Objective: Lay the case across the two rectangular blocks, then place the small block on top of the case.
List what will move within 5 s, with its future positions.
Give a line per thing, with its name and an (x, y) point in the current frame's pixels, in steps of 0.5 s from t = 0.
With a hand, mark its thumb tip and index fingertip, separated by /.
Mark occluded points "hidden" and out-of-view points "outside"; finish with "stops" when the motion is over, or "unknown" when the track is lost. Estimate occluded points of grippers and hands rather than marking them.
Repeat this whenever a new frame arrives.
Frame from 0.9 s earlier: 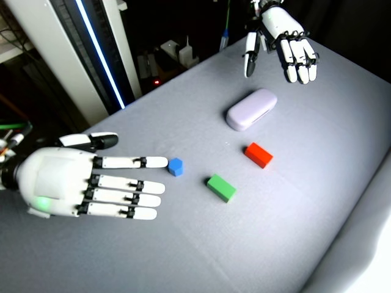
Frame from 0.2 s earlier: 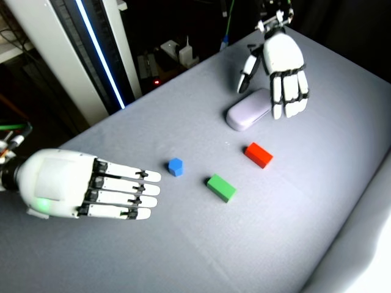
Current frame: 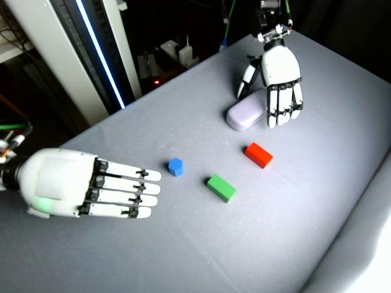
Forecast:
lavender case: (251, 109) (260, 105) (258, 123) (246, 156) (243, 165) (244, 171) stops
left robot hand: (111, 170)/(160, 176) (112, 170)/(161, 176) (114, 170)/(162, 177) (117, 170)/(163, 177) (120, 171)/(164, 175) (120, 171)/(165, 175) (127, 169)/(169, 171) (148, 166)/(184, 164) (168, 166)/(196, 160) (172, 167)/(189, 162) (171, 166)/(187, 162)
right robot hand: (240, 98)/(272, 127) (252, 95)/(283, 120) (254, 111)/(283, 138) (242, 142)/(270, 174) (237, 151)/(263, 183) (232, 153)/(267, 191) (241, 122)/(283, 147) (248, 93)/(297, 99) (250, 86)/(303, 86) (248, 86)/(300, 87) (247, 86)/(298, 88)

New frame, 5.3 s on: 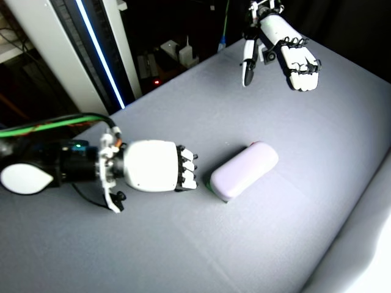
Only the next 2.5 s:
left robot hand: (171, 166)/(185, 161) (197, 145)/(218, 135) (228, 164)/(246, 156) (234, 168)/(252, 162) (238, 170)/(255, 165) (238, 170)/(261, 164)
right robot hand: (246, 85)/(296, 89) (244, 85)/(296, 89) (243, 85)/(293, 90) (242, 88)/(291, 93) stops

